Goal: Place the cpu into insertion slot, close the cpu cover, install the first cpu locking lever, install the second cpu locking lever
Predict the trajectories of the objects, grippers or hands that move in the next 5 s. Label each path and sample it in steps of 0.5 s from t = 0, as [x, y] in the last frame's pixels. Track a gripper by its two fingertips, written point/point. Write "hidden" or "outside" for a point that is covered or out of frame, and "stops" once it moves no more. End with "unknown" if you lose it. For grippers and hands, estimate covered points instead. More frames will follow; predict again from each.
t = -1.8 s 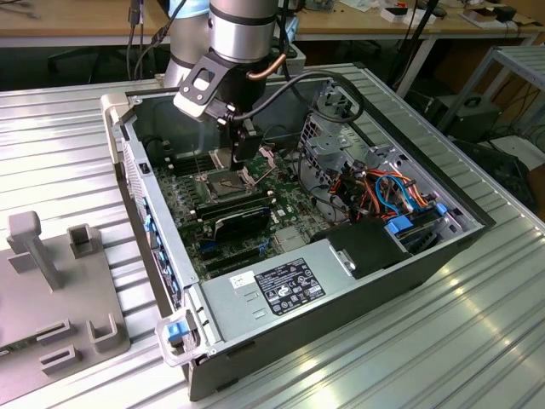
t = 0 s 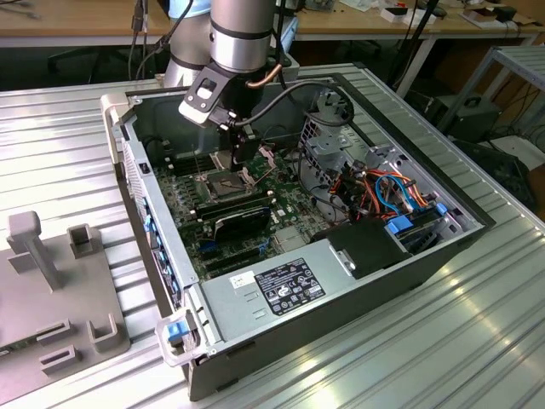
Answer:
square silver CPU: [229, 158] [229, 159] [228, 161] [228, 162] [227, 164] [227, 168] [227, 172] stops
gripper: [236, 168]/[226, 151] [236, 168]/[226, 151] [236, 169]/[226, 152] [235, 172]/[225, 155] [235, 173]/[225, 156] [234, 175]/[225, 158] [234, 180]/[224, 163] stops

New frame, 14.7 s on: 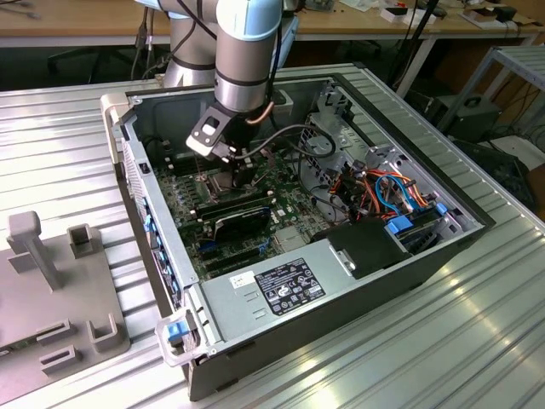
gripper: [236, 188]/[228, 171] [236, 189]/[228, 172] [236, 189]/[228, 172] [237, 189]/[228, 172] [237, 189]/[228, 172] [237, 189]/[228, 172] [238, 189]/[228, 169] [239, 183]/[229, 164] [238, 182]/[228, 163] [236, 178]/[230, 168] [233, 173]/[232, 173]

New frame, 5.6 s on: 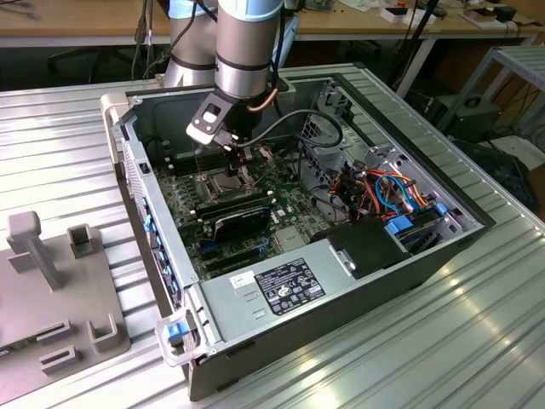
gripper: [232, 173]/[232, 173] [232, 173]/[232, 172] [232, 172]/[232, 172] [232, 171]/[232, 171] [233, 168]/[232, 168] [233, 164]/[233, 164] [235, 162]/[235, 162] [239, 161]/[239, 161] [240, 159]/[239, 158] [246, 156]/[246, 156] [254, 155]/[254, 154]

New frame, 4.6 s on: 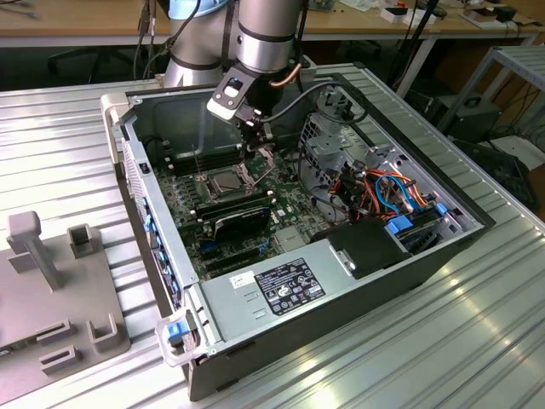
gripper: [248, 156]/[248, 156] [256, 154]/[256, 154] [261, 151]/[260, 151] [269, 148]/[268, 148] [280, 147]/[280, 147] [279, 152]/[279, 151] [275, 153]/[275, 153] [270, 154]/[270, 154] [269, 154]/[269, 154] [266, 155]/[266, 155] [260, 156]/[260, 156]

